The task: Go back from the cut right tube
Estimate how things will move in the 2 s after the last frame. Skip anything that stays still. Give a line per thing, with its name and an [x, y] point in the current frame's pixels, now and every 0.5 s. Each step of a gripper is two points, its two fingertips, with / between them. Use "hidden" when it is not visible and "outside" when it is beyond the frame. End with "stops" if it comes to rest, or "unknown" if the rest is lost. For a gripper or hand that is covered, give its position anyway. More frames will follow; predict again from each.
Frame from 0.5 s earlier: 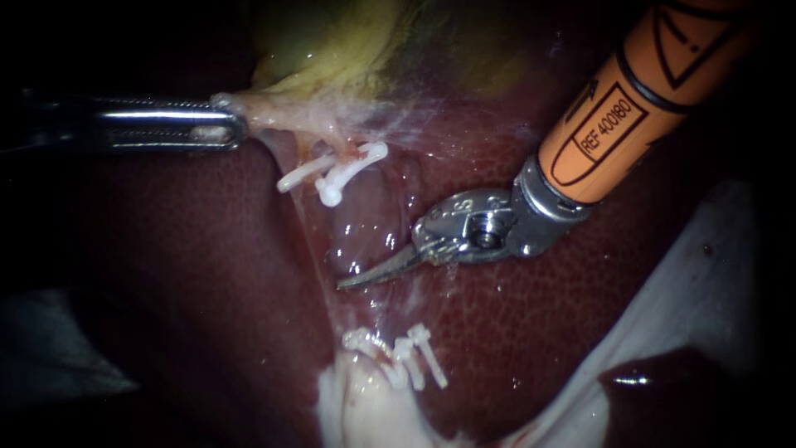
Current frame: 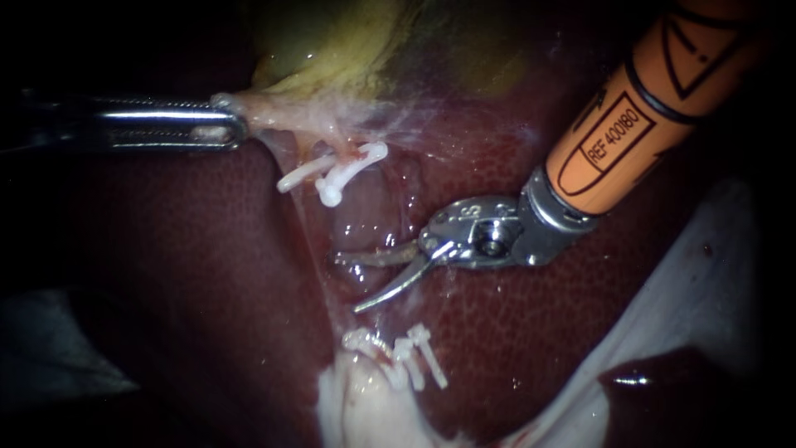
gallbladder with clipped tube stumps: [376, 77] [377, 78] [383, 82] [395, 89] [403, 95]
left gripper: [239, 115]/[238, 142] [240, 115]/[239, 143] [251, 121]/[249, 147] [284, 140]/[283, 164] [317, 161]/[315, 183]
right gripper (scissors): [335, 259]/[353, 310] [408, 235]/[417, 294] [500, 194]/[499, 266] [529, 193]/[529, 267] [529, 194]/[529, 268]

